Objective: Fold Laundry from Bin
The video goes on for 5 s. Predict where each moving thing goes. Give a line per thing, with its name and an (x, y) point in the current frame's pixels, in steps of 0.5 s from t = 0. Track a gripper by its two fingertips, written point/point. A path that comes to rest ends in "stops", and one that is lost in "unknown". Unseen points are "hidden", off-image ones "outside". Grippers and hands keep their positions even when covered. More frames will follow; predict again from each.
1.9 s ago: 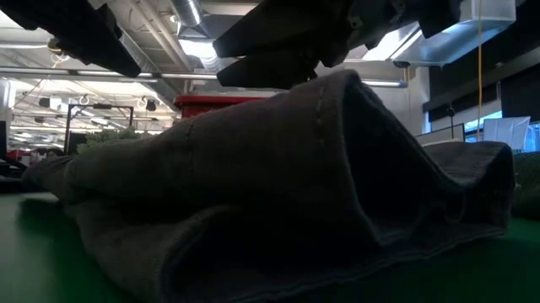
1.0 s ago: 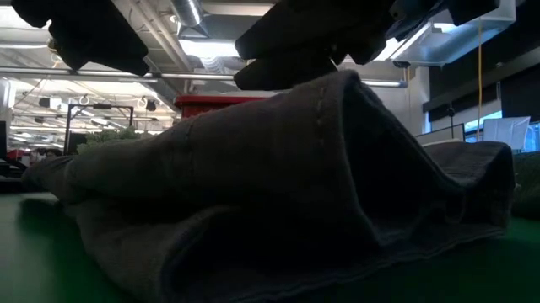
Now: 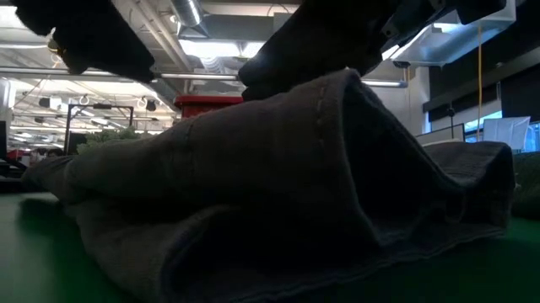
dark gray pants: (263, 187) (263, 187) (263, 187) (263, 187) (263, 187) (263, 187) (209, 189) (173, 190) stops
left gripper: (151, 80)/(153, 62) (146, 106)/(147, 92) (162, 84)/(167, 79) (165, 83)/(171, 76) (137, 102)/(161, 97) (53, 155)/(102, 146) (51, 161)/(94, 151) (51, 129)/(90, 123) (21, 98)/(63, 94) (22, 95)/(69, 92) (24, 93)/(74, 90)
right gripper: (239, 75)/(242, 96) (238, 75)/(242, 96) (243, 63)/(244, 88) (261, 72)/(264, 87) (332, 91)/(345, 104) (380, 119)/(408, 143) (365, 135)/(399, 159) (348, 140)/(385, 163) (339, 136)/(383, 168) (311, 131)/(380, 180) (283, 126)/(377, 191)

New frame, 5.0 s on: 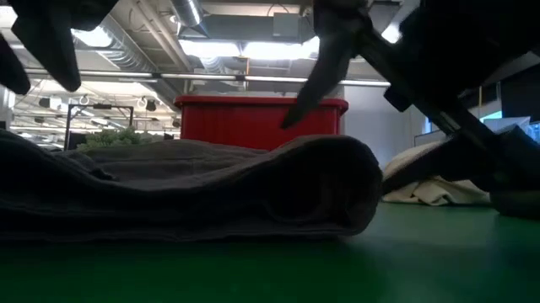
dark gray pants: (173, 190) (169, 190) (165, 190) (160, 189) (153, 184) (147, 170) (142, 151) (142, 150) (142, 150) (143, 155) (144, 161)
left gripper: (24, 93)/(74, 90) (19, 101)/(69, 98) (13, 109)/(64, 105) (8, 117)/(58, 113) (12, 95)/(59, 98) (1, 82)/(39, 83) (0, 119)/(6, 109) (0, 143)/(5, 122) (0, 168)/(15, 129) (3, 178)/(25, 137) (6, 185)/(36, 146)
right gripper: (283, 126)/(377, 191) (285, 137)/(360, 188) (288, 149)/(342, 184) (291, 160)/(325, 181) (279, 154)/(298, 170) (264, 144)/(275, 155) (257, 132)/(266, 140) (257, 130)/(266, 138) (257, 130)/(266, 138) (259, 131)/(267, 140) (261, 133)/(269, 142)

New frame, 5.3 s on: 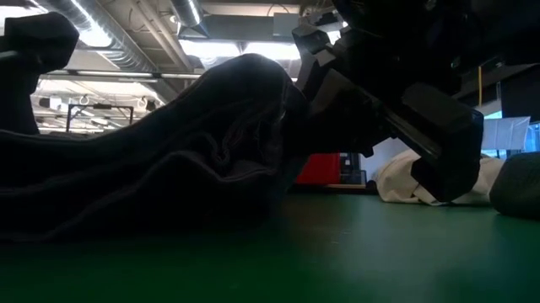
dark gray pants: (145, 164) (145, 162) (145, 162) (144, 160) (142, 145) (142, 131) (152, 115) (165, 105) (160, 110) (139, 111) (162, 109)
left gripper: (8, 189)/(42, 151) (30, 181)/(55, 150) (21, 164)/(30, 151) (18, 158)/(24, 148) (19, 138)/(24, 131) (21, 119)/(25, 112) outside outside outside outside outside
right gripper: (262, 135)/(270, 143) (262, 135)/(270, 143) (262, 135)/(270, 143) (264, 133)/(272, 142) (268, 121)/(276, 130) (271, 110)/(279, 119) outside outside outside (190, 21)/(198, 28) outside

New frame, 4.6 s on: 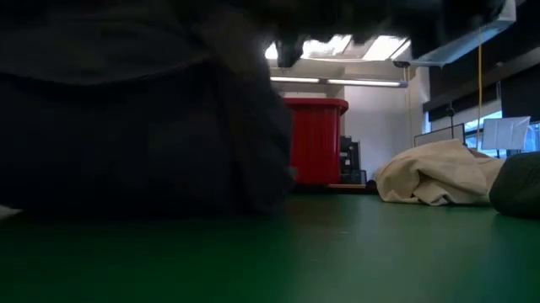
dark gray pants: (135, 111) (168, 109) (202, 106) (175, 121) (142, 158) (135, 169) stops
left gripper: outside outside outside outside (25, 139)/(32, 136) (47, 149)/(54, 147) (64, 138)/(73, 135) (92, 105)/(100, 100) (113, 87)/(120, 79) (114, 87)/(122, 79) (107, 92)/(114, 85)
right gripper: (190, 21)/(198, 28) outside outside outside (228, 132)/(234, 137) (228, 144)/(234, 149) (225, 147)/(242, 154) (221, 146)/(244, 154) (219, 144)/(239, 150) (224, 138)/(238, 143) (232, 129)/(242, 134)

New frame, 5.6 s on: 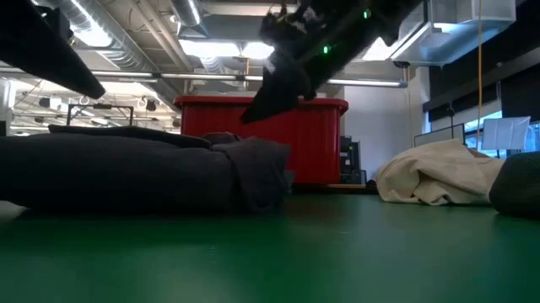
dark gray pants: (141, 171) (141, 171) (141, 171) (142, 171) (146, 173) (150, 173) (143, 174) (149, 171) (158, 167) stops
left gripper: (98, 98)/(104, 92) (38, 94)/(46, 88) outside (14, 147)/(21, 140) (51, 150)/(60, 143) (59, 161)/(69, 155) (17, 178)/(27, 173) outside outside outside outside
right gripper: (241, 119)/(246, 123) (263, 73)/(267, 85) (296, 103)/(298, 118) (277, 132)/(284, 144) (254, 143)/(265, 153) (262, 161)/(268, 166) (283, 160)/(289, 164) (308, 142)/(314, 148) (333, 121)/(339, 128) (305, 89)/(307, 103) (272, 82)/(272, 100)

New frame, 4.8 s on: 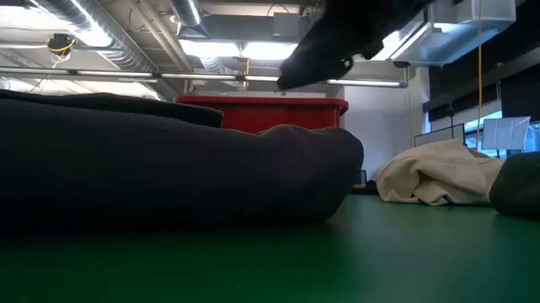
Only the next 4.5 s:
left gripper: outside (74, 99)/(83, 96) (94, 128)/(114, 126) (112, 141)/(131, 139) (111, 145)/(130, 143) (107, 145)/(123, 143) (104, 145)/(116, 143) (100, 145)/(111, 143) (96, 145)/(107, 143) (98, 137)/(108, 136)
right gripper: (280, 69)/(278, 87) (261, 103)/(262, 120) (239, 88)/(240, 106) (235, 126)/(247, 136) (234, 139)/(249, 147) (237, 142)/(247, 147) (239, 143)/(247, 148) (241, 144)/(248, 148) (242, 145)/(249, 149) (240, 134)/(246, 137)

